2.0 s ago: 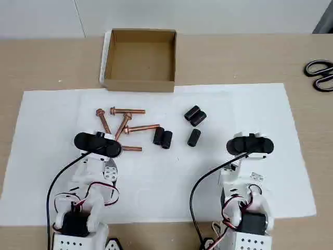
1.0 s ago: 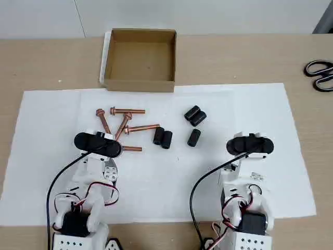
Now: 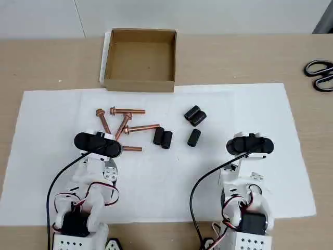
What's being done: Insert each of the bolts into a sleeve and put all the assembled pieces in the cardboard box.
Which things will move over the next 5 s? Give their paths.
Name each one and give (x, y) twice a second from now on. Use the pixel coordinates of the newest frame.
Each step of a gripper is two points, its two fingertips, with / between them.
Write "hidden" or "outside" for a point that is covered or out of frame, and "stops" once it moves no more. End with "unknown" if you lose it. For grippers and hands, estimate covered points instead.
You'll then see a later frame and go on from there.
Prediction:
left gripper: (103, 143)/(107, 144) (103, 143)/(107, 144) (104, 143)/(108, 144) (93, 137)/(97, 138) (82, 132)/(87, 131) (75, 128)/(80, 128) (85, 135)/(90, 135) (91, 137)/(96, 137) (93, 133)/(97, 132) stops
right gripper: (238, 147)/(243, 147) (238, 147)/(243, 147) (238, 147)/(243, 147) (241, 145)/(246, 146) (243, 143)/(249, 144) (242, 143)/(249, 145) (230, 152)/(239, 154) (215, 155)/(226, 154) (197, 147)/(208, 143) (190, 145)/(202, 140) (189, 143)/(202, 141)

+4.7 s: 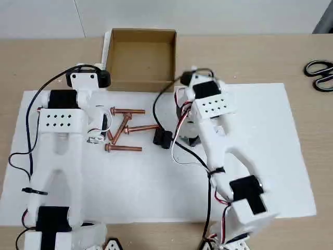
black sleeve: (194, 137) (194, 137) (194, 137) (194, 137) (194, 137) (194, 137) (194, 137) (196, 137) (196, 138) (197, 136) (211, 129)
left gripper: (93, 131)/(98, 131) (93, 133)/(98, 132) (93, 133)/(98, 133) (93, 133)/(98, 133) (93, 133)/(98, 133) (94, 147)/(98, 147) (94, 147)/(98, 147) (94, 147)/(98, 147) (94, 147)/(98, 147) (93, 143)/(99, 143) (93, 132)/(100, 130)
right gripper: (190, 145)/(202, 141) (189, 142)/(201, 141) (189, 139)/(203, 139) (191, 136)/(205, 137) (192, 133)/(208, 135) (185, 127)/(202, 131) (185, 136)/(200, 141) (189, 136)/(202, 139) (190, 136)/(201, 140) (191, 134)/(203, 137) (205, 127)/(217, 131)

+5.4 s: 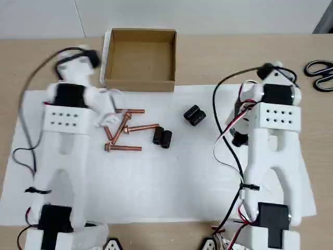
black sleeve: (241, 136) (245, 141) (245, 141) (245, 141) (243, 145) (243, 146) (243, 146) (243, 146) (243, 135) hidden (204, 127)
copper bolt: (105, 124) (105, 124) (105, 124) (105, 124) (104, 124) (104, 124) (104, 127) (107, 133) (111, 114) (108, 92) (116, 86)
copper bolt: (123, 148) (123, 148) (123, 148) (123, 148) (123, 148) (123, 148) (124, 149) (125, 153) (125, 158) stops
left gripper: (96, 118)/(105, 115) (87, 122)/(101, 115) (98, 124)/(112, 118) (99, 122)/(116, 116) (92, 126)/(106, 119) (92, 124)/(106, 117) (96, 126)/(107, 120) (101, 128)/(108, 125) (105, 107)/(112, 104) (99, 82)/(108, 80) (104, 69)/(115, 67)
right gripper: (236, 133)/(248, 138) (239, 137)/(251, 143) (239, 137)/(251, 143) (239, 137)/(251, 143) (238, 141)/(250, 147) (237, 142)/(249, 148) (237, 142)/(249, 148) (237, 142)/(249, 148) (237, 132)/(249, 137) (212, 117)/(224, 120) (197, 128)/(210, 125)

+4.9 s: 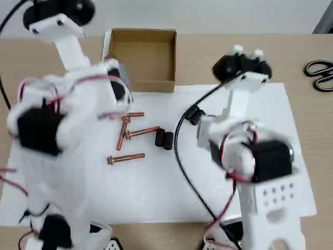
black sleeve: (204, 121) (200, 151) (179, 159) (166, 155) (162, 155) (157, 159) (159, 157) (159, 158) (162, 153) (161, 156) (160, 159)
copper bolt: (118, 79) (112, 116) (118, 116) (139, 126) (145, 130) (146, 131) (145, 130) (143, 130) (144, 132) (148, 137) (153, 143)
left gripper: (105, 59)/(116, 58) (98, 107)/(113, 104) (102, 109)/(118, 104) (124, 119)/(141, 117) (131, 123)/(147, 120) (132, 123)/(148, 121) (131, 122)/(147, 120) (126, 123)/(145, 120) (129, 124)/(146, 122) (133, 129)/(150, 127) (140, 134)/(155, 134)
right gripper: (199, 122)/(211, 120) (189, 151)/(206, 147) (170, 161)/(185, 154) (157, 157)/(172, 149) (153, 157)/(168, 149) (148, 161)/(163, 152) (150, 159)/(165, 150) (150, 160)/(165, 151) (153, 155)/(168, 147) (152, 158)/(165, 148) (151, 162)/(164, 149)

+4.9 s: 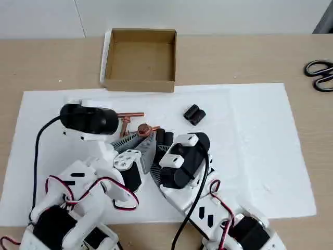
black sleeve: (160, 158) (160, 161) (160, 163) (159, 163) (158, 162) (156, 159) (173, 142) (184, 116) (173, 82) (162, 62) (163, 58)
copper bolt: (152, 141) (157, 151) (156, 152) (155, 153) (158, 159) (157, 160) (174, 144) (185, 119) (174, 84) (163, 64) (163, 60)
left gripper: (138, 133)/(155, 132) (145, 140)/(159, 141) (143, 141)/(161, 143) (141, 140)/(168, 143) (141, 129)/(163, 132) (120, 115)/(131, 116) (99, 109)/(106, 109) (89, 104)/(95, 104) (92, 106)/(98, 105) (92, 106)/(98, 105) (92, 109)/(98, 108)
right gripper: (150, 161)/(163, 148) (152, 164)/(165, 153) (152, 165)/(165, 154) (152, 166)/(165, 155) (150, 164)/(164, 151) (147, 160)/(161, 149) (164, 143)/(178, 136) (175, 119)/(190, 116) (167, 84)/(179, 81) (157, 64)/(168, 62) (158, 60)/(168, 58)

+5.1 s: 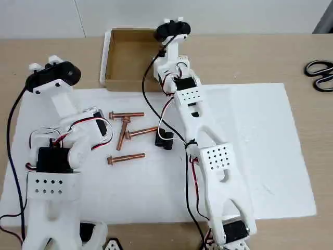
black sleeve: (163, 57) hidden hidden hidden hidden hidden hidden (170, 65) stops
copper bolt: (163, 59) hidden hidden hidden hidden hidden hidden (170, 67) stops
left gripper: (92, 109)/(98, 109) (92, 109)/(98, 109) (92, 109)/(98, 109) (92, 124)/(98, 123) (90, 132)/(96, 132) stops
right gripper: (158, 59)/(169, 57) (155, 59)/(169, 55) (156, 40)/(171, 36) (162, 61)/(177, 60) (150, 66)/(166, 65) (151, 93)/(166, 93) (154, 112)/(168, 112) (155, 128)/(169, 126) (157, 138)/(171, 135) (158, 142)/(173, 138) (160, 144)/(174, 140)

